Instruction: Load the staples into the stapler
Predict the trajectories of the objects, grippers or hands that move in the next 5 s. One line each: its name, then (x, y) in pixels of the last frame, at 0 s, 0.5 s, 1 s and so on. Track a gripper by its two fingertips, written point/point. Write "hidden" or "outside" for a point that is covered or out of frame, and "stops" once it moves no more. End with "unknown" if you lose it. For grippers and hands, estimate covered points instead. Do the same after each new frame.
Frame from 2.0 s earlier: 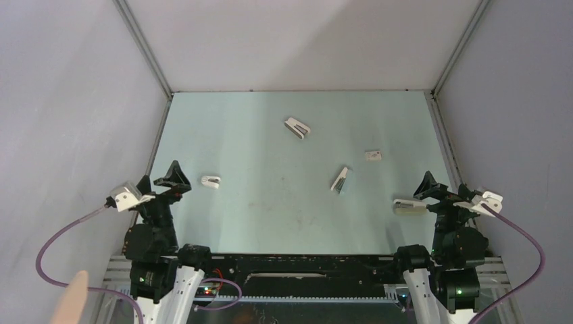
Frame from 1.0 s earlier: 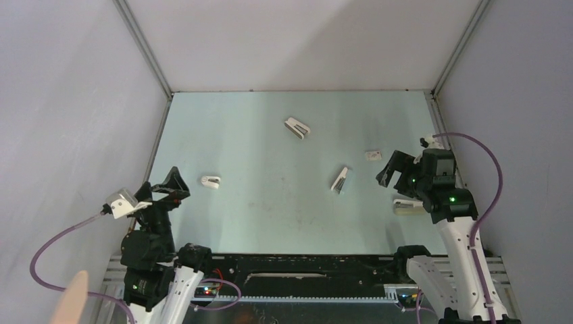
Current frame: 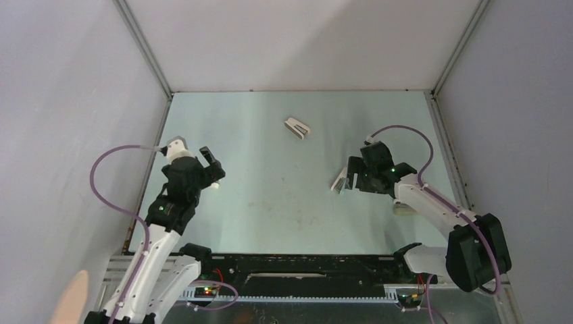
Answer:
white staple box sleeve: hidden hidden (373, 156) (373, 156) (371, 157) hidden (298, 205) (301, 207) (301, 205) hidden hidden
robot's left gripper: (193, 174)/(218, 163) (198, 185)/(220, 170) (207, 182)/(228, 169) (213, 178)/(234, 166) (221, 178)/(242, 167) (235, 183)/(255, 175) (247, 194)/(267, 189) (256, 196)/(278, 196) (277, 193)/(297, 200) (287, 201)/(304, 210) (295, 199)/(307, 207)
robot's right gripper: (347, 185)/(368, 188) (357, 177)/(378, 182) (361, 151)/(383, 155) (364, 156)/(384, 158) (364, 157)/(378, 157) (316, 170)/(330, 165) (294, 206)/(307, 199) (299, 208)/(318, 199) (316, 193)/(335, 189) (310, 188)/(324, 188) (304, 191)/(316, 193)

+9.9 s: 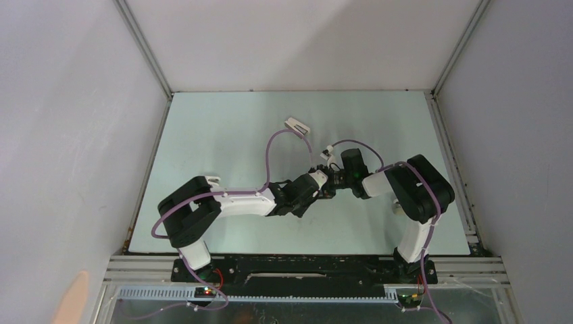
robot's left gripper: (298, 202)/(304, 208) (297, 203)/(303, 209) (296, 205)/(301, 210) (293, 198)/(303, 209) (284, 205)/(295, 216) (283, 207)/(290, 216) (286, 210)/(291, 216) (288, 210)/(292, 215) (284, 206)/(293, 217) (239, 178)/(265, 177) (197, 201)/(211, 184)
robot's right gripper: (301, 195)/(306, 197) (300, 198)/(304, 199) (296, 203)/(300, 204) (299, 204)/(303, 205) (302, 203)/(304, 204) (302, 203)/(303, 204) (303, 203)/(303, 203) (311, 199)/(311, 199) (318, 194)/(321, 196) (318, 181)/(338, 177) (328, 176)/(352, 170)

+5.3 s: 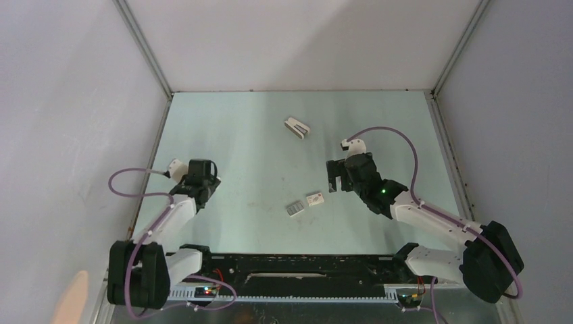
small white stapler: hidden hidden (219, 183) (253, 184) (266, 184) (266, 184) (264, 182) (266, 179) (270, 177) stops
robot's left gripper: (200, 197)/(211, 183) (207, 189)/(213, 181) (218, 184)/(218, 183) (256, 187)/(257, 187) (260, 187)/(267, 184) (250, 189)/(261, 184) (244, 188)/(257, 183) (245, 190)/(258, 185) (256, 189)/(268, 181) (266, 185)/(273, 179) (269, 183)/(270, 181)
robot's right gripper: (330, 178)/(354, 172) (329, 179)/(354, 172) (321, 183)/(344, 175) (293, 188)/(313, 177) (280, 191)/(296, 182) (275, 188)/(286, 180) (270, 188)/(279, 181) (273, 183)/(273, 183) (277, 182)/(277, 182) stops

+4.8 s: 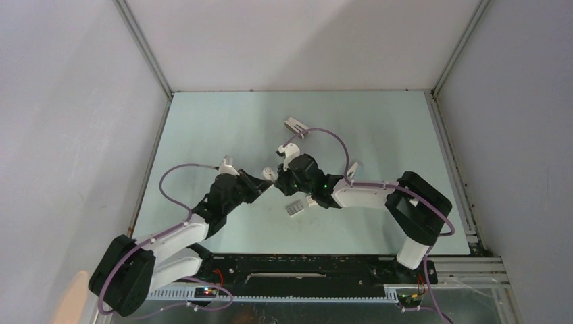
small white stapler: (270, 175) (271, 173) (268, 175) (277, 178) (280, 178) (276, 182) (272, 183) (266, 185) (262, 185) (265, 182) (264, 181)
robot's left gripper: (269, 183)/(270, 182) (263, 177)/(264, 176) (253, 168)/(255, 167) (248, 168)/(255, 161) (254, 179)/(268, 170) (265, 185)/(278, 174) (269, 184)/(276, 176) (268, 184)/(272, 180) (258, 185)/(263, 182) (260, 183)/(271, 177) (253, 193)/(269, 184)
robot's right gripper: (277, 183)/(277, 183) (279, 178)/(279, 178) (283, 184)/(283, 184) (292, 188)/(292, 188) (291, 192)/(291, 192) (282, 191)/(282, 191) (276, 193)/(276, 193) (275, 194)/(277, 194) (305, 172)/(323, 170) (325, 170)/(345, 170) (339, 169)/(358, 171)

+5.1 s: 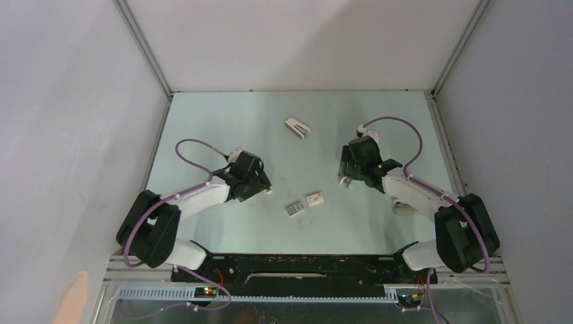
light blue and white stapler: (349, 175) (349, 175) (348, 176) (344, 177) (337, 178) hidden hidden hidden (297, 172) (293, 178) (286, 184)
robot's left gripper: (252, 193)/(268, 184) (245, 185)/(265, 176) (250, 181)/(271, 174) (254, 181)/(274, 175) (267, 179)/(287, 175) (286, 177)/(304, 174) (294, 181)/(304, 180) (292, 182)/(302, 180) (295, 180)/(295, 180) (289, 180)/(289, 180) (277, 186)/(277, 186)
robot's right gripper: (342, 170)/(359, 172) (348, 177)/(357, 181) (345, 184)/(355, 186) (347, 186)/(352, 187) (337, 189)/(341, 188) (314, 185)/(318, 184) (309, 184)/(313, 183) (309, 185)/(313, 183) (308, 184)/(311, 183) (316, 179)/(319, 177) (328, 165)/(328, 165)

